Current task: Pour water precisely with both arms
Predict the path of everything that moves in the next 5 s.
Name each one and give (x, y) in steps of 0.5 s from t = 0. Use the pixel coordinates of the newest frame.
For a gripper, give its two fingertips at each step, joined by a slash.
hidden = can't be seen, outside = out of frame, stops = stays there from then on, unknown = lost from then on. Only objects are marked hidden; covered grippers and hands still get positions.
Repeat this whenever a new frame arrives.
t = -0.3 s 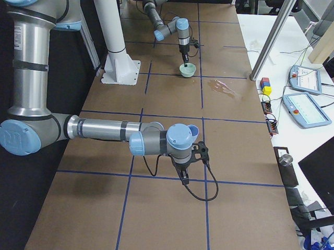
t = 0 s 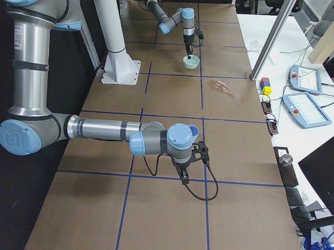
pale green bowl: (192, 62) (193, 44) (194, 26) (194, 15) (192, 16) (189, 18) (188, 24) (186, 29) stops
robot's left gripper: (190, 61)/(190, 61) (194, 43)/(194, 43) (198, 24)/(198, 24) (194, 12)/(194, 12) (190, 12)/(190, 12) (190, 18)/(190, 18) (188, 26)/(188, 26) (187, 29)/(187, 29) (188, 29)/(188, 30) (188, 26)/(188, 29) (193, 15)/(191, 19)
robot's right gripper: (180, 161)/(184, 180) (180, 161)/(184, 180) (180, 161)/(184, 179) (181, 159)/(185, 177) (181, 159)/(186, 177) (181, 159)/(186, 177) (181, 159)/(186, 176) (181, 158)/(186, 176) (181, 158)/(186, 176) (182, 156)/(187, 174) (182, 156)/(187, 174)

